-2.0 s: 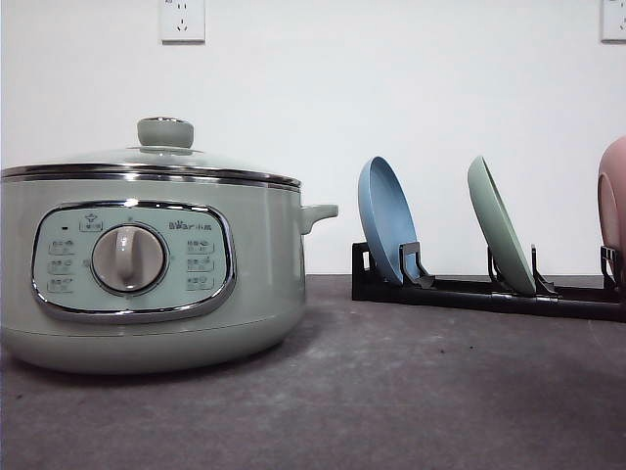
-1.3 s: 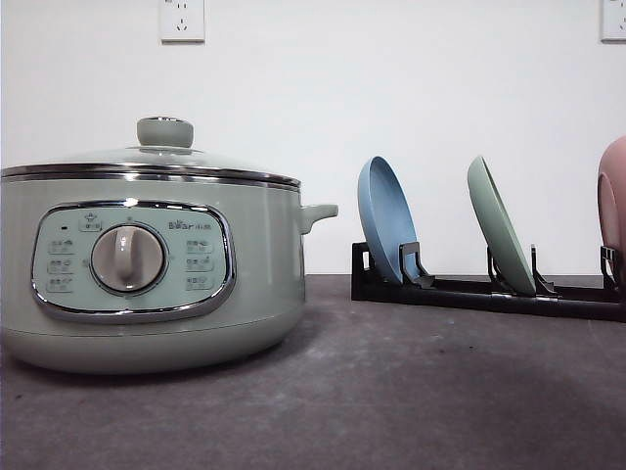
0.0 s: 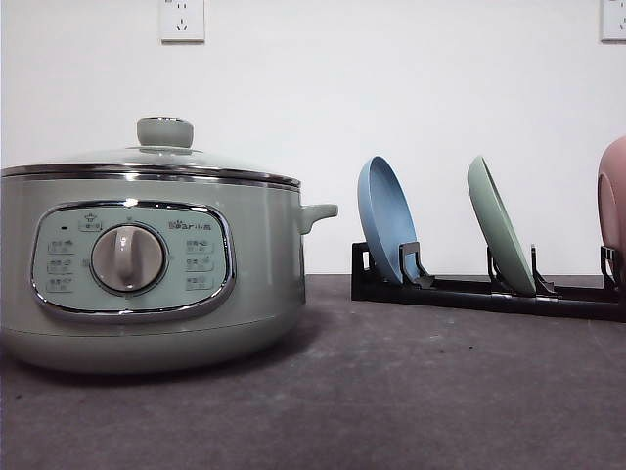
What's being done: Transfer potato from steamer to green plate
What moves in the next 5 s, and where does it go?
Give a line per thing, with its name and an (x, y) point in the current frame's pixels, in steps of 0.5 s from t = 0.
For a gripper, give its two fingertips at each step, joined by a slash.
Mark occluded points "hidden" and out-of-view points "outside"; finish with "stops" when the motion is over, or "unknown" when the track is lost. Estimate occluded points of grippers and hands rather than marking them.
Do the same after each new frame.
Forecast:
green plate: (502, 226) (502, 226) (502, 226) (502, 226) (502, 226) (502, 226) (502, 226) (499, 225) (482, 188) (485, 105) (503, 88)
robot's right gripper: outside outside outside outside (475, 66)/(510, 83) (462, 139)/(493, 151) (461, 161)/(478, 168) (468, 165)/(469, 165) (451, 146)/(451, 146) (432, 32)/(432, 32) outside

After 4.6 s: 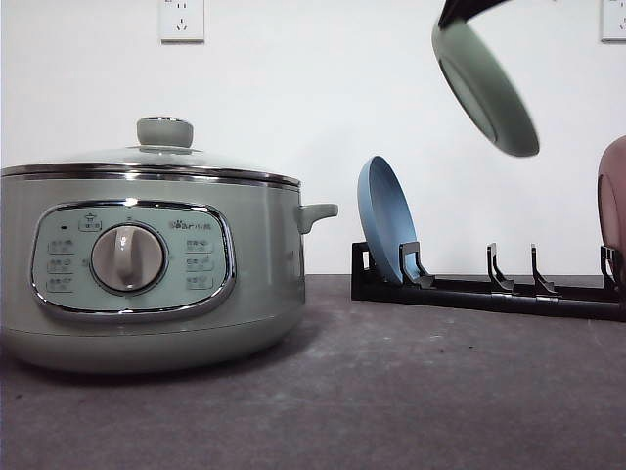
green plate: (486, 87) (507, 88) (518, 136) (507, 277) (498, 349) (485, 379) stops
robot's left gripper: outside outside outside outside outside outside outside outside outside outside (166, 94)/(211, 71)
robot's right gripper: (434, 18)/(434, 18) outside (436, 114)/(437, 114) (435, 282)/(435, 282) (418, 380)/(418, 379) (377, 424)/(410, 391) (295, 147)/(335, 160) outside outside outside outside

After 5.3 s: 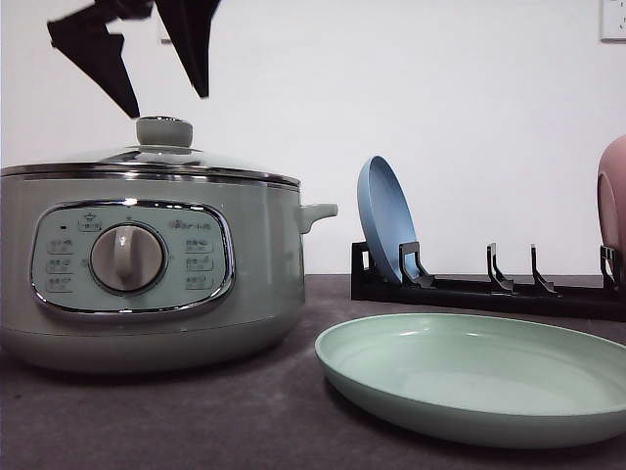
glass steamer lid: (154, 162) (154, 162) (154, 162) (154, 162) (136, 132) (45, 76) (14, 80) stops
robot's left gripper: (181, 141)/(228, 124) (184, 180)/(231, 168) (194, 179)/(224, 172) (207, 174)/(207, 174) (197, 156)/(198, 156) (97, 71)/(97, 71) outside outside stops
robot's right gripper: outside outside outside outside outside outside outside outside/(280, 9) (158, 76)/(208, 108) (141, 175)/(196, 193) (132, 236)/(191, 243)

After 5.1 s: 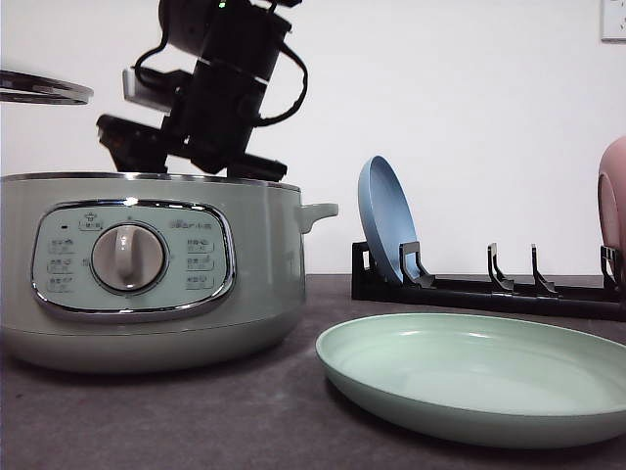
glass steamer lid: (12, 82) (12, 82) (12, 82) (14, 78) (22, 70) (42, 60) (59, 56) (65, 55) (77, 54) (110, 60) (141, 120)
brown potato: hidden hidden (186, 140) (293, 20) hidden (526, 70) (511, 251) (493, 339) (486, 349) stops
robot's left gripper: outside outside outside outside (30, 70)/(30, 70) (89, 64)/(89, 64) (111, 60)/(111, 60) (117, 59)/(117, 59) (126, 57)/(127, 57) (157, 53)/(158, 53) (199, 122)/(199, 122)
robot's right gripper: (131, 245)/(189, 251) (147, 258)/(171, 261) (149, 176)/(169, 181) outside outside (490, 4)/(503, 12) (473, 220)/(489, 226) (448, 321)/(480, 331) (422, 303)/(497, 329) (428, 83)/(494, 113) outside/(521, 29)

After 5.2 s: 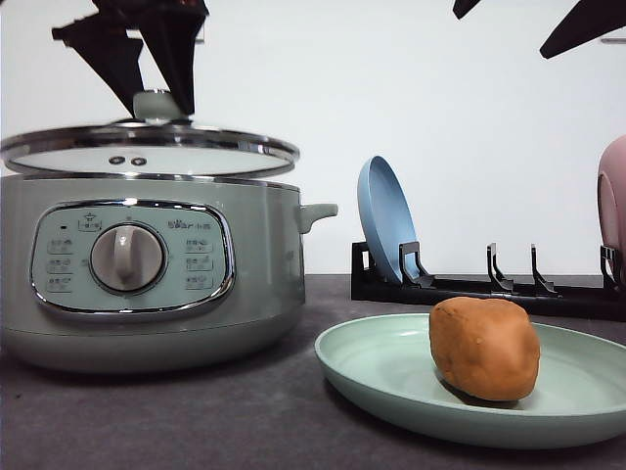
glass steamer lid: (152, 143) (153, 149) (155, 155) (155, 158) stops
robot's left gripper: (204, 147)/(205, 147) (207, 153)/(207, 153) (210, 167)/(210, 167) (206, 171)/(207, 171) (204, 172)/(205, 172) (204, 172)/(205, 172) (202, 174)/(203, 174) (177, 178)/(217, 173) (155, 82)/(194, 70) outside outside
robot's right gripper: (460, 2)/(525, 34) (460, 2)/(525, 35) (460, 2)/(525, 34) (460, 2)/(525, 34) (460, 2)/(525, 34) (461, 3)/(526, 35) (464, 4)/(529, 35) (464, 4)/(529, 35) (460, 4)/(524, 38) (467, 8)/(527, 72) (499, 42)/(499, 42)

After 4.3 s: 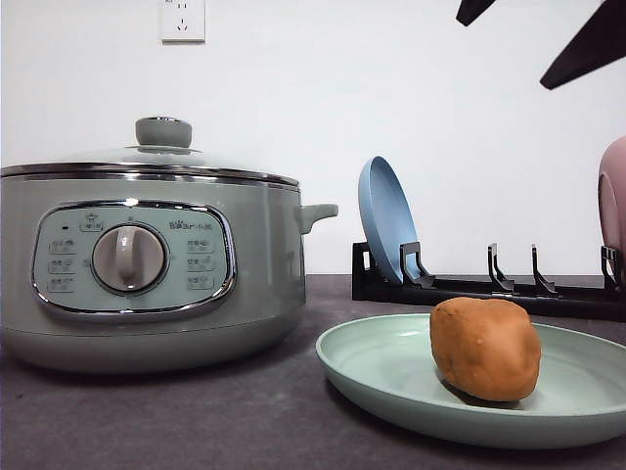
robot's left gripper: (145, 1)/outside outside outside outside outside outside outside outside stops
robot's right gripper: (461, 14)/(524, 63) (499, 41)/(499, 42) (500, 42)/(500, 42) (500, 42)/(500, 42) (499, 41)/(499, 41) (498, 41)/(498, 41) (498, 41)/(498, 41) (498, 41)/(498, 41) (498, 41)/(498, 41) (498, 41)/(498, 41) outside

